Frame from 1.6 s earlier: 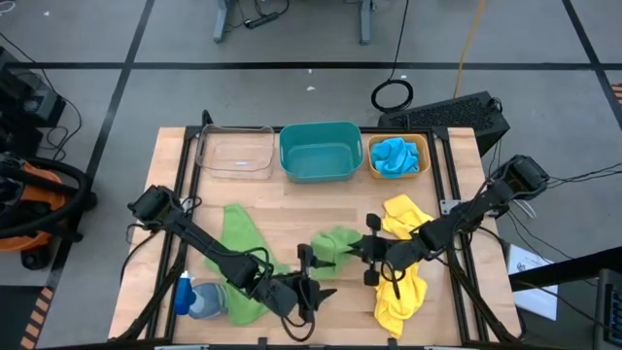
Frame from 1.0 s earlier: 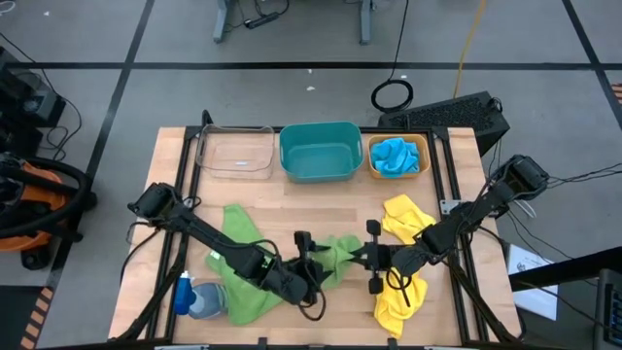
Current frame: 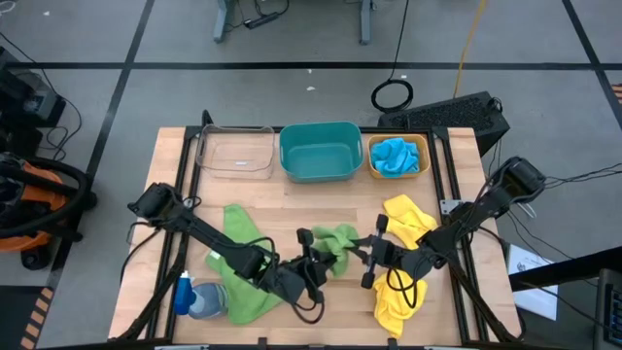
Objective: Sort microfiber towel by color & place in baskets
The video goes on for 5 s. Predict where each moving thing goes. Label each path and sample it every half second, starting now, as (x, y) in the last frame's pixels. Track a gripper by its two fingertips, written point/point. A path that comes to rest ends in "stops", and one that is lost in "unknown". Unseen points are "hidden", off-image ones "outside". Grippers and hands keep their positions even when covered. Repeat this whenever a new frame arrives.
green microfiber towel: (335, 245) (338, 251) (341, 257) (343, 260) (341, 259) (339, 257) (343, 260) (341, 258) (342, 257) (343, 259) (341, 252)
robot's left gripper: (340, 253)/(340, 255) (341, 260)/(341, 261) (339, 263)/(339, 264) (341, 264)/(341, 264) (342, 266)/(342, 267) (320, 262)/(322, 280) (321, 249)/(324, 265) (328, 255)/(331, 273) (331, 237)/(338, 255) stops
robot's right gripper: (342, 244)/(343, 242) (338, 260)/(341, 243) (342, 278)/(341, 254) (337, 272)/(338, 249) (335, 255)/(335, 251) (336, 261)/(336, 259) (344, 279)/(344, 277) (338, 250)/(339, 247) (336, 260)/(336, 249) (335, 274)/(334, 247) (333, 251)/(334, 245)

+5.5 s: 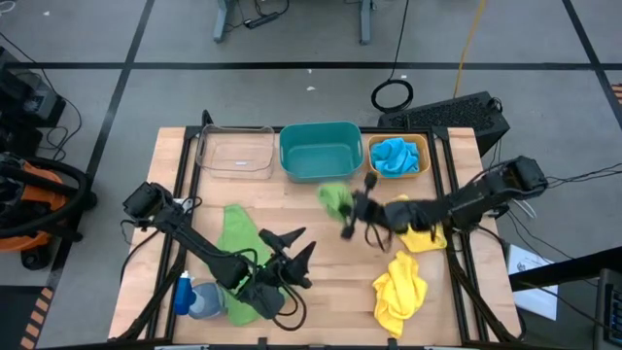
green microfiber towel: (335, 199) (341, 158) (337, 136) (335, 139) (336, 146) (334, 150) (333, 153) stops
green microfiber towel: (244, 267) (244, 267) (244, 267) (244, 267) (244, 267) (245, 267) (245, 267) (246, 267) (256, 268) (266, 267) (284, 263)
robot's left gripper: (306, 226)/(316, 240) (319, 248)/(322, 264) (319, 249)/(320, 266) (310, 249)/(313, 265) (302, 263)/(305, 280) (291, 264)/(294, 282) (275, 251)/(279, 267) (262, 259)/(267, 275) (262, 255)/(267, 268) (277, 260)/(277, 261) (289, 260)/(289, 261)
robot's right gripper: (329, 193)/(330, 192) (342, 139)/(343, 139) (335, 139)/(335, 138) (333, 142)/(342, 136) (334, 146)/(347, 135) (339, 146)/(350, 133) (344, 163)/(352, 150) (345, 251)/(345, 235) (339, 265)/(341, 249) (336, 268)/(336, 252) (327, 272)/(328, 256)

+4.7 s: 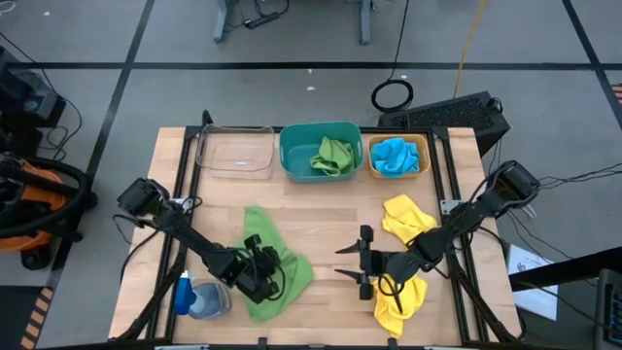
green microfiber towel: (270, 266) (294, 261) (300, 266) (305, 277) (315, 281) (321, 281) (326, 280) (328, 277) (328, 272) (328, 267) (329, 265)
robot's left gripper: (280, 261)/(280, 262) (295, 260)/(295, 261) (300, 269)/(300, 270) (305, 279)/(305, 280) (301, 279)/(301, 289) (313, 283)/(311, 296) (316, 278)/(315, 289) (315, 271)/(315, 282) (329, 271)/(328, 283) (332, 253)/(334, 264) (333, 268)/(333, 269)
robot's right gripper: (335, 269)/(335, 253) (318, 280)/(318, 261) (297, 286)/(297, 263) (296, 282)/(295, 276) (313, 280)/(312, 279) (322, 286)/(322, 286) (326, 277)/(326, 276) (327, 282)/(327, 282) (320, 267)/(320, 267) (318, 258)/(318, 257) (323, 271)/(324, 256)

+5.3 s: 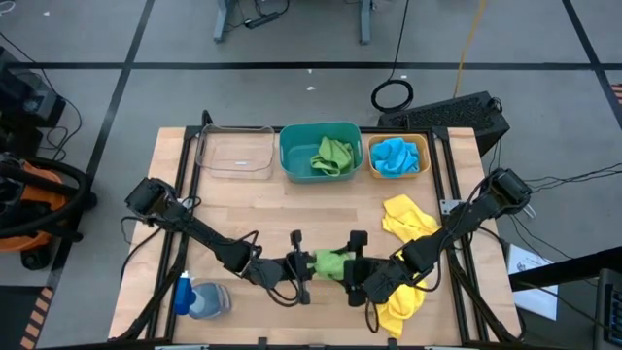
green microfiber towel: (330, 264) (329, 263) (330, 267) (330, 260) (329, 254) (327, 258) (328, 246) (331, 220) (317, 142) (313, 148) (313, 152)
robot's left gripper: (333, 263)/(333, 263) (330, 261)/(331, 261) (329, 265)/(329, 266) (329, 258)/(329, 258) (335, 251)/(335, 251) (336, 264)/(336, 265) (321, 273)/(320, 287) (308, 264)/(307, 279) (313, 259)/(313, 273) stops
robot's right gripper: (330, 276)/(331, 254) (328, 277)/(330, 252) (331, 276)/(333, 251) (337, 285)/(338, 258) (326, 264)/(331, 240) (325, 256)/(327, 246) (331, 256)/(332, 254) (332, 212)/(332, 211) (318, 137)/(318, 136) (314, 144)/(314, 143) (316, 154)/(319, 149)

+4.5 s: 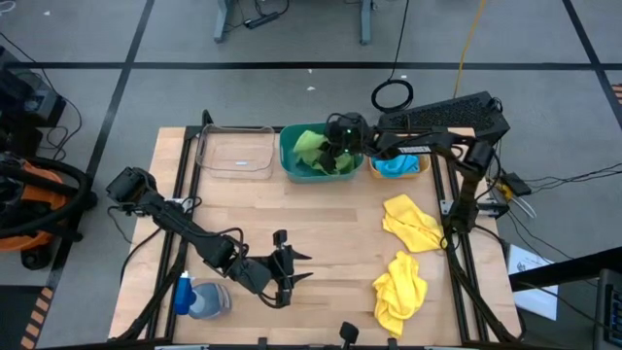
robot's right gripper: (314, 144)/(314, 143) (316, 154)/(319, 149) (322, 158)/(329, 145) (318, 160)/(321, 150) (319, 158)/(319, 157) (320, 153)/(320, 152) (344, 176)/(345, 173) (381, 233)/(381, 230) (394, 273)/(395, 266) (398, 293)/(404, 274) (397, 295)/(400, 280)

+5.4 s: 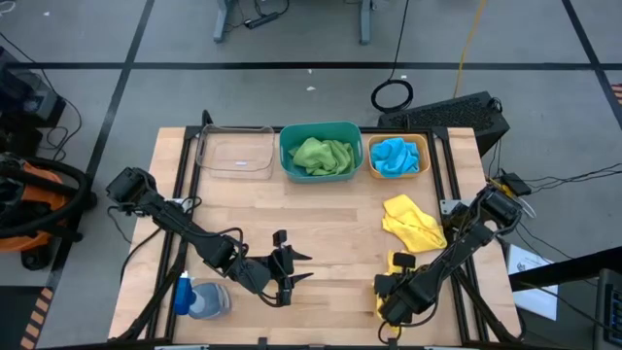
yellow microfiber towel: (394, 292) (362, 267) (338, 250) (324, 234) (317, 234) (312, 244) (314, 247) (314, 246) (295, 221) (260, 156) (248, 137)
robot's left gripper: (312, 259)/(313, 273) (313, 259)/(314, 273) (319, 265)/(319, 281) (313, 262)/(315, 278) (311, 252)/(314, 265) (311, 244)/(316, 267) (319, 239)/(321, 263) (317, 256)/(318, 258) (297, 230)/(297, 233) (257, 158)/(257, 160) (246, 136)/(247, 138)
robot's right gripper: (394, 286)/(394, 285) (366, 273)/(366, 272) (342, 245)/(342, 245) (333, 237)/(333, 237) (320, 237)/(320, 237) (319, 252)/(319, 252) (318, 254)/(319, 253) (319, 263)/(319, 258) (329, 259)/(333, 243) (335, 259)/(339, 244) (335, 258)/(339, 243)

